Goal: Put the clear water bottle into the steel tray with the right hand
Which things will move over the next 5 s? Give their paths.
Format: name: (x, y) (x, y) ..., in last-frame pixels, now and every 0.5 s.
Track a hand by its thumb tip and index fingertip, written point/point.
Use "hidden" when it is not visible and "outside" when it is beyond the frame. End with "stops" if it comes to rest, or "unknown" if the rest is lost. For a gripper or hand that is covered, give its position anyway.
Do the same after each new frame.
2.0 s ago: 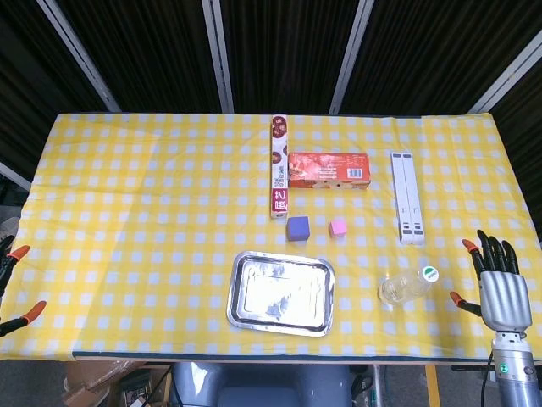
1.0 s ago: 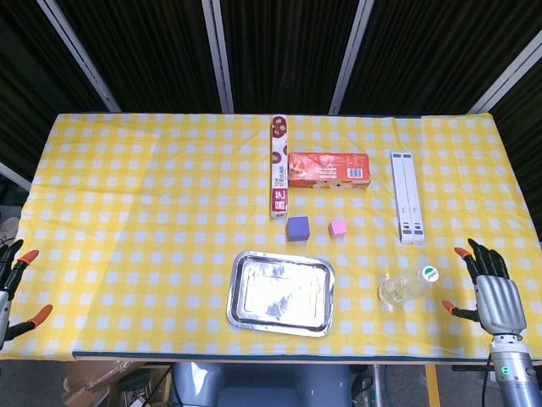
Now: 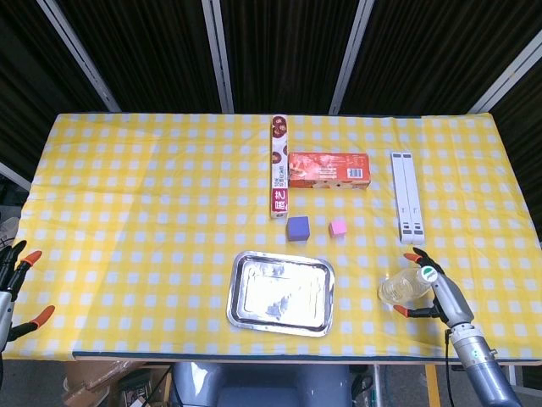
clear water bottle: (406, 286) (400, 287) (398, 285) (388, 285) (338, 291) (323, 284) (348, 258) (341, 282) (341, 289) (382, 265) (357, 288)
left robot hand: (54, 306)/(42, 251) (53, 306)/(40, 251) (52, 306)/(38, 251) (51, 306)/(37, 251) (50, 306)/(36, 251) (47, 305)/(33, 251) (47, 306)/(33, 251) (46, 305)/(30, 250) (48, 306)/(34, 251) stops
right robot hand: (394, 306)/(404, 254) (380, 301)/(386, 268) (377, 291)/(381, 274) (367, 289)/(369, 276) (317, 299)/(317, 284) (301, 293)/(301, 278) (320, 267)/(321, 247) (319, 292)/(319, 277) (319, 298)/(319, 284) (351, 275)/(352, 253) (334, 298)/(333, 282)

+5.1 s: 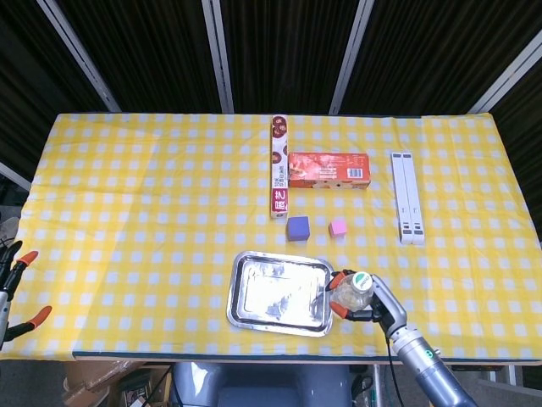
clear water bottle: (351, 293) (354, 294) (404, 287) (364, 292) (367, 290) (412, 284) (353, 297) (299, 297) (295, 296) (291, 302) (288, 309)
right robot hand: (330, 303)/(329, 287) (331, 302)/(331, 287) (380, 291)/(382, 277) (340, 299)/(342, 283) (344, 296)/(346, 281) (388, 288)/(391, 274) (330, 305)/(331, 290) (279, 305)/(281, 292) (275, 302)/(278, 289) (270, 311)/(274, 293) (264, 324)/(268, 297)

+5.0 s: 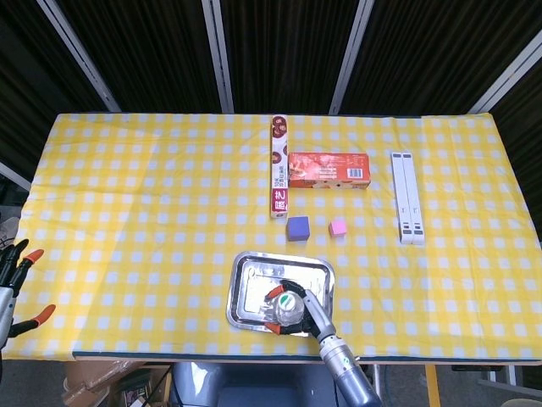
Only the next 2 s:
clear water bottle: (288, 309) (294, 305) (299, 308) stops
right robot hand: (264, 324)/(268, 297) (278, 321)/(283, 273) (305, 337)/(302, 284) (359, 344)/(350, 290) (428, 318)/(429, 268)

